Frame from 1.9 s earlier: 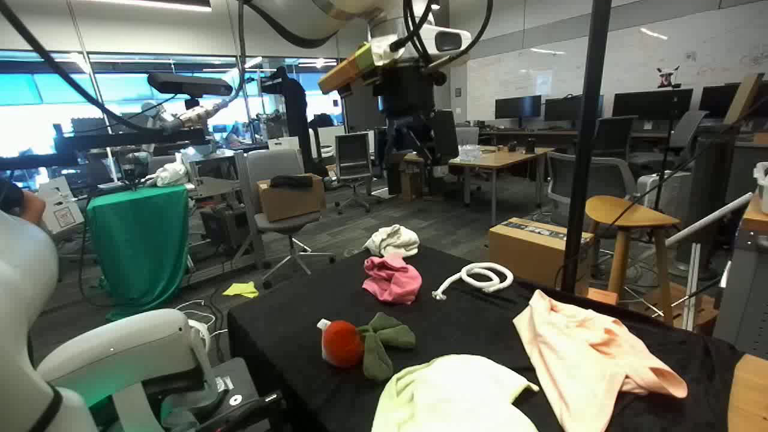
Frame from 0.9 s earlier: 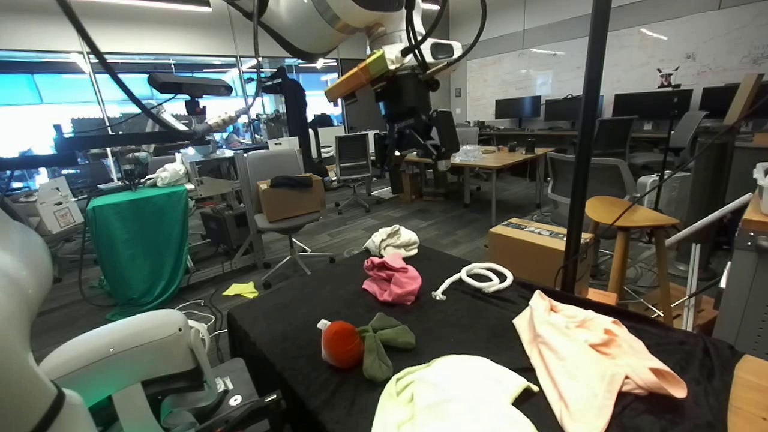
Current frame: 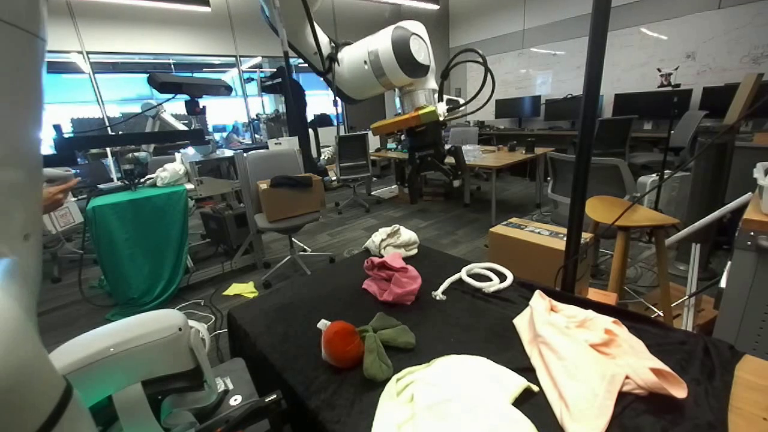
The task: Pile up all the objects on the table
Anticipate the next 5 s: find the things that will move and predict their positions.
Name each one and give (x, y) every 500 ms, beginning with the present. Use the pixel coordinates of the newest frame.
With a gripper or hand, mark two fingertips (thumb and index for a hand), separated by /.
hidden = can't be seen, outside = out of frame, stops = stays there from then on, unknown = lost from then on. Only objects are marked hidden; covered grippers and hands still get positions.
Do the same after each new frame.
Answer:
hand on the left: (67, 192)/(80, 180) (84, 209)/(95, 200) (95, 220)/(104, 212) outside outside outside outside outside outside outside outside
gripper: (456, 198)/(418, 204) (455, 221)/(419, 221) (456, 242)/(423, 239) (462, 258)/(429, 253) (463, 268)/(431, 261) (467, 276)/(435, 267) (472, 279)/(440, 273) (476, 277)/(443, 272) (482, 278)/(449, 273) (486, 280)/(453, 276) (484, 280)/(465, 277)

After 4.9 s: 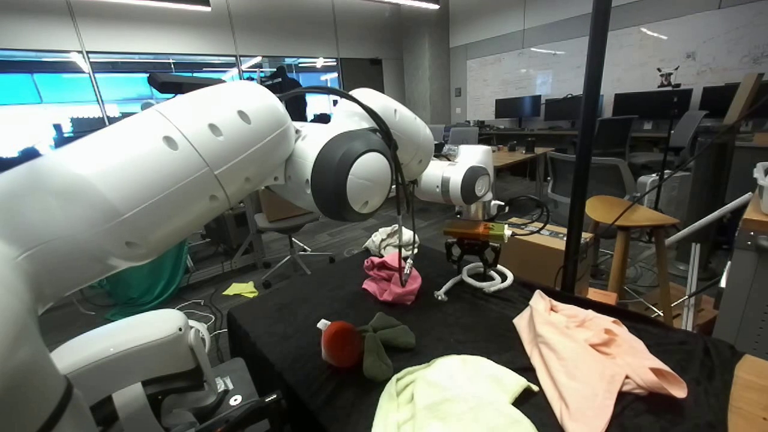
white rope: (479, 280) (486, 279) (488, 269) (490, 255) (492, 259) (503, 265) (518, 270) (533, 273) (537, 314) (535, 348) (535, 348)
gripper: (485, 280)/(461, 277) (478, 279)/(472, 278) (479, 264)/(475, 263) (482, 244)/(478, 244) (485, 252)/(480, 252) (493, 260)/(487, 260) (518, 264)/(512, 263) (530, 260)/(524, 259) (549, 259)/(530, 255) (532, 245)/(490, 243) (463, 213)/(424, 221)

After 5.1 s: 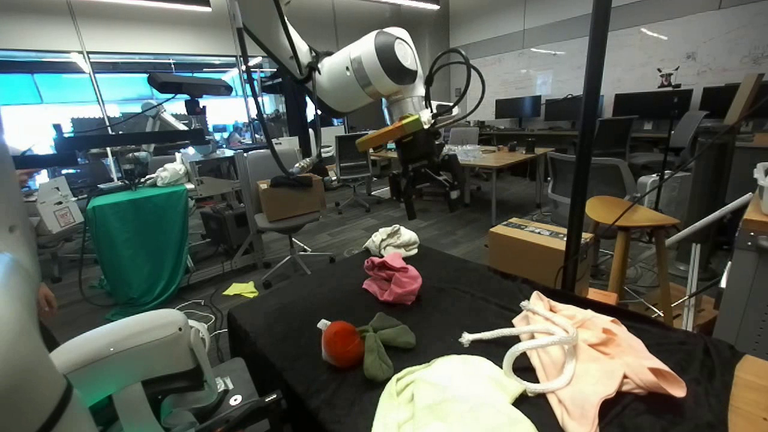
hand on the right: (55, 305)/(49, 313) (65, 291)/(59, 301) (66, 286)/(61, 296) outside outside outside outside outside outside outside outside
gripper: (455, 211)/(416, 219) (423, 207)/(387, 218) (401, 213)/(369, 221) (396, 214)/(367, 221) (394, 216)/(366, 223) (395, 226)/(367, 232) (398, 233)/(371, 240) (394, 231)/(368, 238) (392, 228)/(366, 233) (394, 232)/(368, 236) (396, 234)/(370, 238)

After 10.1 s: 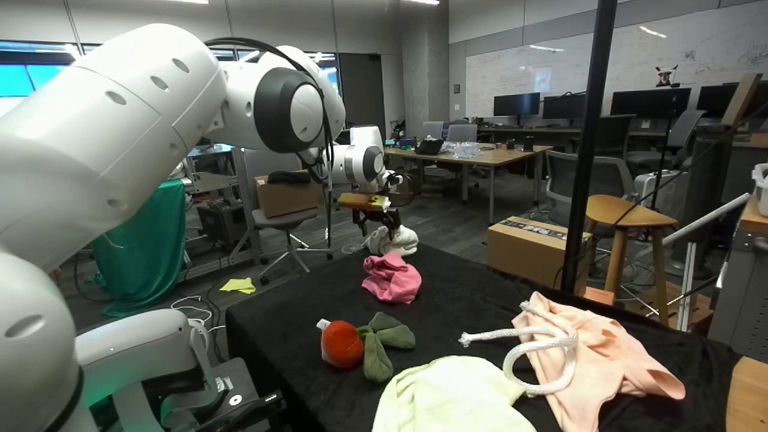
white towel: (392, 241) (392, 241) (392, 241) (392, 240) (389, 234) (396, 219) (420, 209) (460, 215) (518, 242) (577, 268) (587, 331)
hand on the right: outside outside outside outside (70, 280)/(65, 290) (73, 283)/(69, 293) (78, 285)/(72, 295) (80, 286)/(72, 297) (70, 295)/(63, 305) (61, 304)/(53, 313) (57, 306)/(51, 314)
gripper: (392, 238)/(367, 235) (392, 240)/(368, 236) (389, 242)/(376, 240) (385, 242)/(382, 242) (382, 228)/(379, 228) (392, 196)/(389, 196) (419, 171)/(416, 172) (445, 172)/(442, 173) (499, 183)/(497, 184) (581, 219)/(576, 220) (580, 238)/(558, 237)

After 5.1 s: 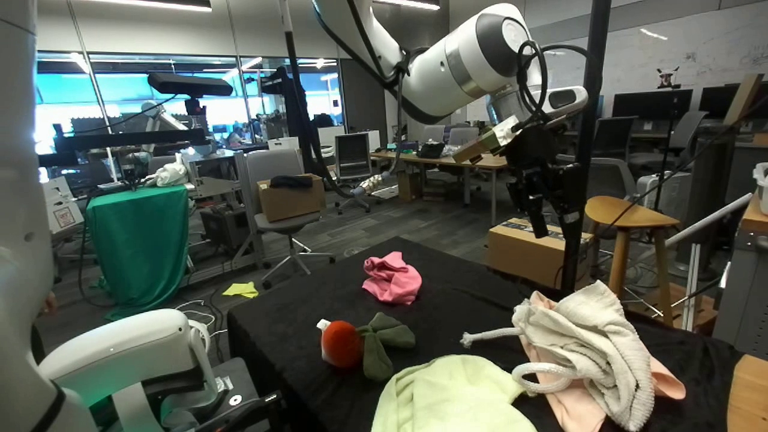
pink cloth: (392, 278) (392, 278) (392, 278) (392, 278) (392, 278) (392, 278) (393, 279) (393, 279) (396, 279) (410, 274) (438, 259)
hand on the right: (56, 306)/(50, 314) (52, 301)/(47, 311) (56, 295)/(51, 306) (64, 288)/(58, 300) (66, 286)/(60, 297) (68, 284)/(62, 294) (70, 282)/(64, 292) (70, 284)/(64, 295) (70, 287)/(64, 298) (73, 292)/(66, 302) (71, 296)/(64, 307)
gripper: (574, 237)/(546, 236) (500, 233)/(464, 233) (423, 237)/(390, 240) (392, 244)/(360, 245) (387, 253)/(357, 250) (383, 262)/(354, 256) (392, 267)/(362, 265) (390, 272)/(371, 271) (386, 272)/(382, 272) (409, 251)/(405, 251) (454, 217)/(450, 218)

